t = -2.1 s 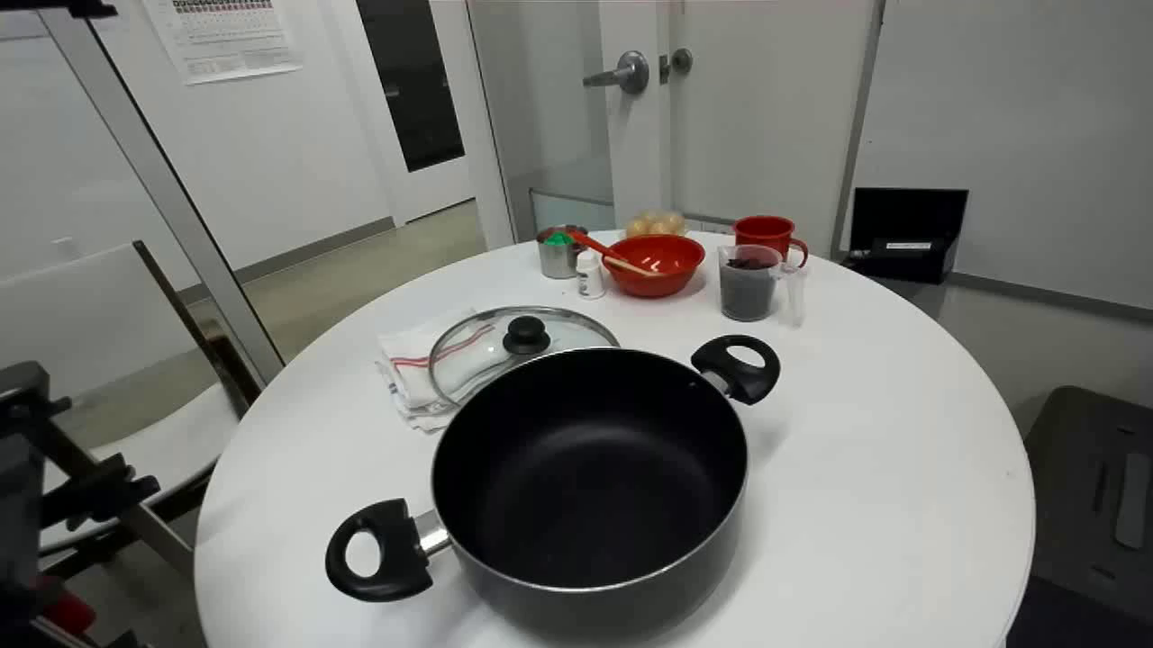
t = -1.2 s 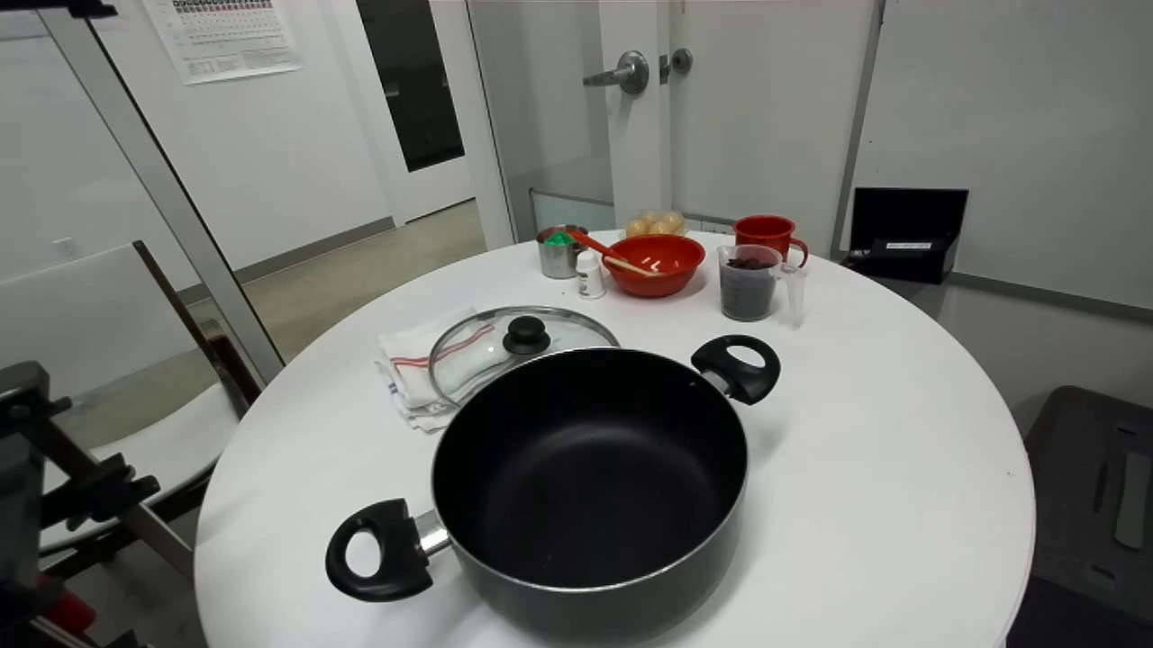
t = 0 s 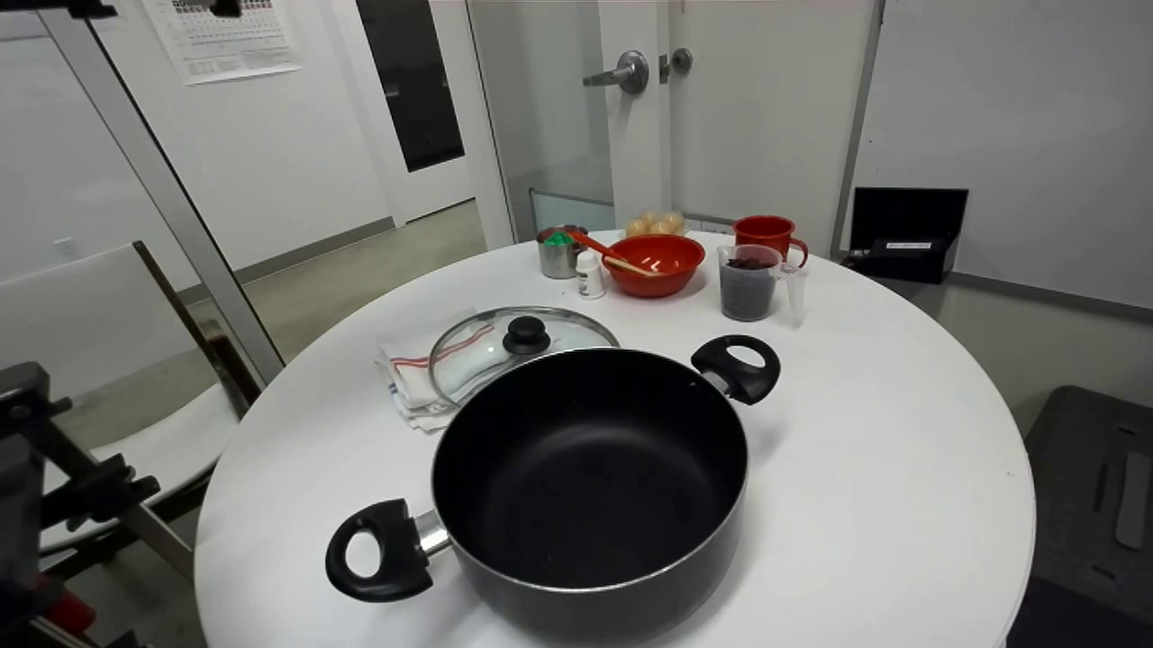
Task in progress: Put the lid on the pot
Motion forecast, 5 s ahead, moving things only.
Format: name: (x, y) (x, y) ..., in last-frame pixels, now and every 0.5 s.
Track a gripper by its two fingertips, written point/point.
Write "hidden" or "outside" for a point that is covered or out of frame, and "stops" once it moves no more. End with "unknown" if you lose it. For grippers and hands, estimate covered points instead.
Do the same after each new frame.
glass lid with black knob: (524, 356) (524, 356) (524, 356) (524, 356) (524, 356) (524, 356) (524, 356) (525, 355) (532, 352) (536, 345) (541, 315)
gripper: (205, 0)/(232, 14) (323, 119)/(334, 114) (404, 199)/(398, 186) (462, 255)/(452, 234) (488, 287)/(481, 261) (503, 319)/(500, 293) (515, 339)/(517, 314) (522, 344)/(527, 322) (530, 336)/(534, 323) (535, 331)/(538, 318) (538, 297)/(541, 284)

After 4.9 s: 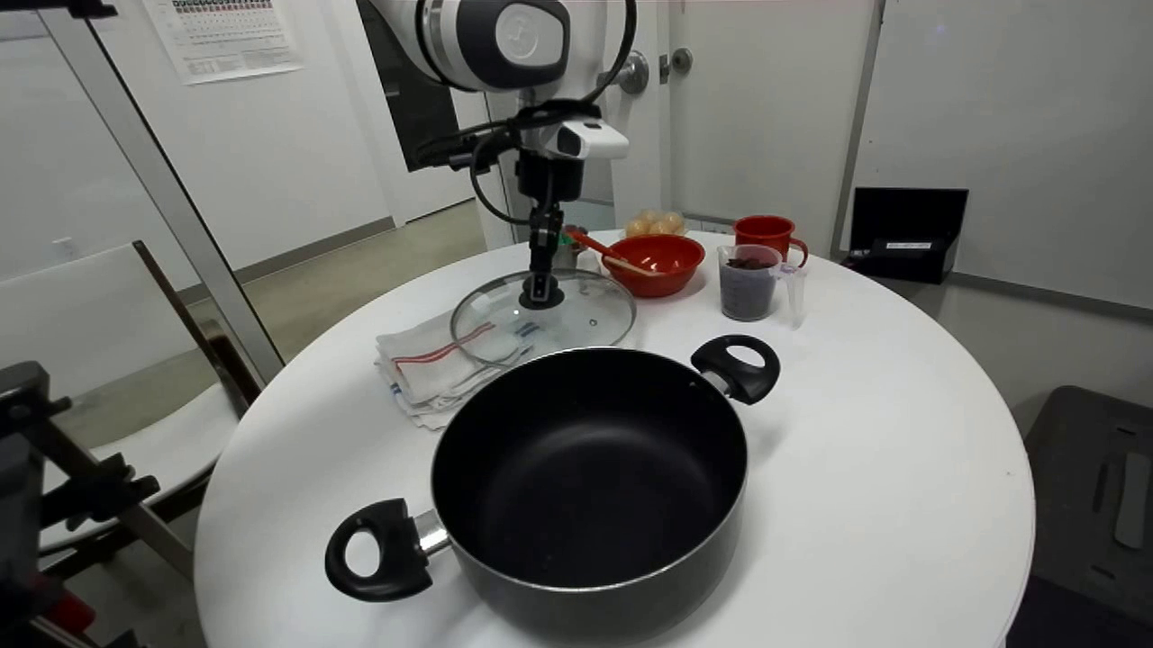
glass lid with black knob: (542, 319) (532, 293) (536, 268) (542, 264) (553, 301) (562, 338) (566, 375) (580, 406) (586, 429) (587, 448) (590, 462)
gripper: (540, 302)/(543, 289) (526, 273)/(530, 260) (525, 234)/(533, 221) (523, 229)/(539, 216) (530, 268)/(557, 252) (538, 303)/(575, 284) (538, 337)/(583, 320) (551, 363)/(602, 349) (543, 392)/(598, 380) (540, 415)/(597, 405) (552, 413)/(610, 403)

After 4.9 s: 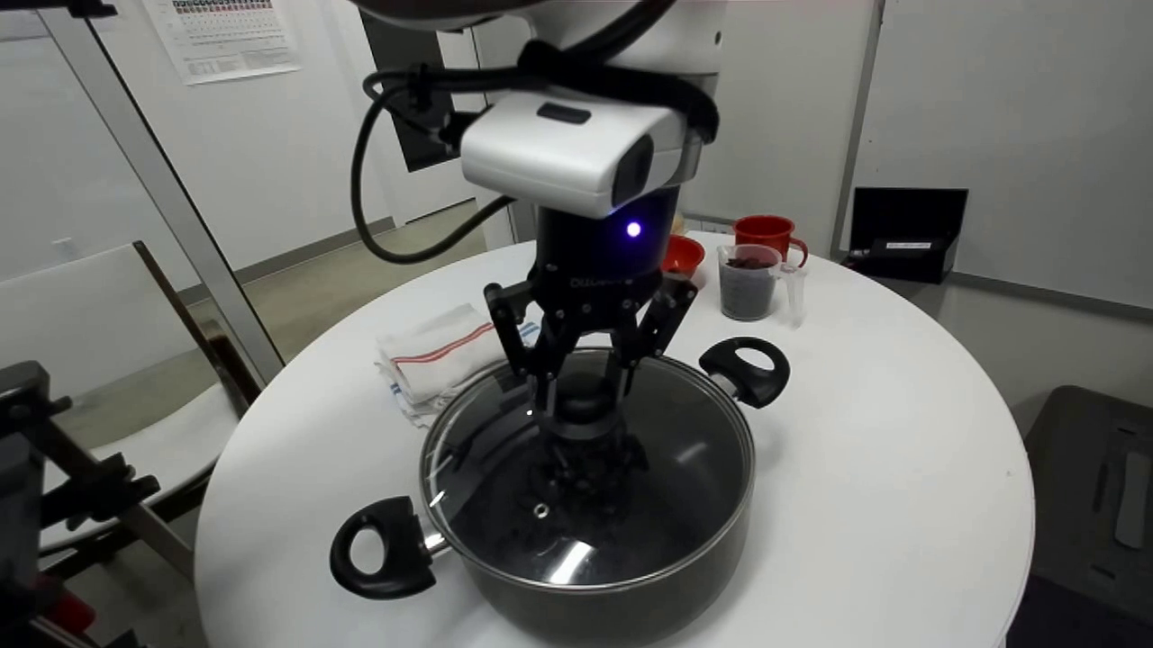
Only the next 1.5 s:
gripper: (549, 414)/(607, 404) (557, 412)/(615, 401) (559, 409)/(616, 396) (540, 386)/(640, 361)

